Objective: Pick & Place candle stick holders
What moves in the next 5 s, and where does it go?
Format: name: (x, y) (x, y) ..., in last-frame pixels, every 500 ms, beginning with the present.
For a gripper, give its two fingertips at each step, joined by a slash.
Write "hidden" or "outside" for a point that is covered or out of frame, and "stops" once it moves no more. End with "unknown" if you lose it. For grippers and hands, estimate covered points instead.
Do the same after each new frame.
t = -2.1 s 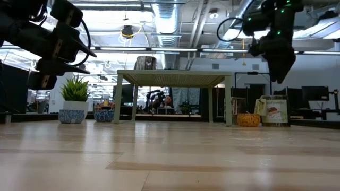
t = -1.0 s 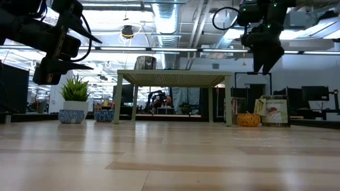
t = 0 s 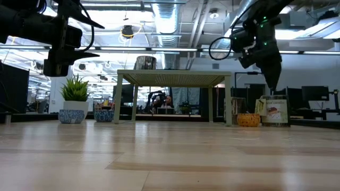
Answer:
glass candle jar with cream label: (275, 111) (275, 111) (275, 111) (275, 111) (275, 111) (273, 111) (272, 111) (271, 111) (273, 111) (271, 97) (252, 73)
robot's right gripper: (270, 88)/(273, 90) (266, 91)/(268, 94) (267, 95)/(271, 98) (269, 107)/(273, 110) (277, 112)/(281, 114) (278, 115)/(281, 117) (274, 115)/(278, 117) (266, 116)/(271, 117) (268, 116)/(273, 117) (269, 105)/(273, 107) (247, 71)/(253, 74)

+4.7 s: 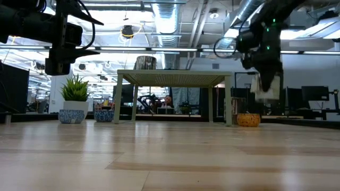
glass candle jar with cream label: (269, 88) (241, 63) (202, 56) (186, 63) (182, 64) (179, 65) (179, 65) (179, 65) (177, 65) stops
robot's right gripper: (265, 91)/(269, 94) (233, 65)/(239, 68) (196, 59)/(201, 62) (181, 68)/(185, 71) (179, 67)/(183, 70) (177, 49)/(182, 54) (191, 29)/(192, 33) (187, 59)/(187, 59) (181, 65)/(181, 65) (180, 65)/(180, 65) (187, 68)/(187, 68)

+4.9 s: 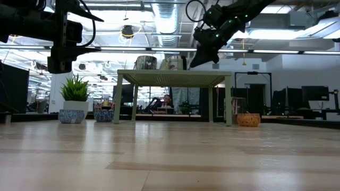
brown glass candle jar with tag: (235, 110) (235, 110) (235, 110) (235, 110) (235, 110) (235, 110) (235, 110) (235, 110) (235, 110) (236, 108) (236, 96)
robot's right gripper: (189, 67)/(189, 67) (185, 68)/(185, 68) (236, 65)/(236, 66) (238, 84)/(239, 87) (240, 67)/(243, 73) (231, 67)/(234, 70) (226, 91)/(232, 92) (231, 100)/(236, 101) (233, 102)/(235, 102) (233, 100)/(235, 100) (234, 88)/(236, 88)

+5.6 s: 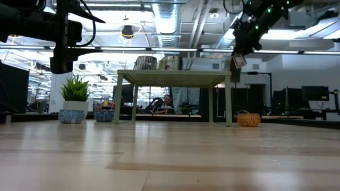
brown glass candle jar with tag: (232, 70) (213, 58) (202, 62) (202, 66) stops
robot's right gripper: (229, 58)/(231, 59) (213, 42)/(215, 44) (198, 58)/(200, 59) (199, 59)/(202, 60) (207, 24)/(212, 29) (261, 38)/(269, 43) (264, 62)/(274, 69) (265, 82)/(271, 86) (255, 89)/(261, 92) (313, 53)/(318, 75) outside

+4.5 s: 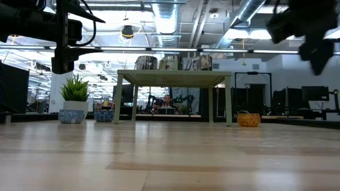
clear ribbed glass candlestick holder: hidden hidden hidden hidden (338, 125) (312, 112) (291, 85) (263, 61) (231, 50) (214, 57) (210, 61)
robot's right gripper: (313, 53)/(318, 75) outside outside outside outside (318, 99)/(311, 103) (292, 75)/(289, 80) (264, 49)/(263, 55) (232, 44)/(232, 47) (215, 51)/(215, 54) (211, 56)/(212, 59)

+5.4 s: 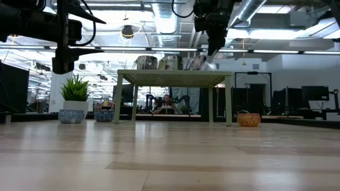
robot's left gripper: (102, 48)/(103, 21) (102, 48)/(103, 21) (102, 48)/(103, 21) (102, 48)/(103, 21) (102, 48)/(103, 21) (101, 47)/(102, 20) (98, 44)/(98, 15) stops
robot's right gripper: (209, 56)/(210, 59) (204, 55)/(205, 59) (210, 41)/(212, 46) (259, 31)/(262, 39) outside/(325, 11) outside outside outside outside outside outside

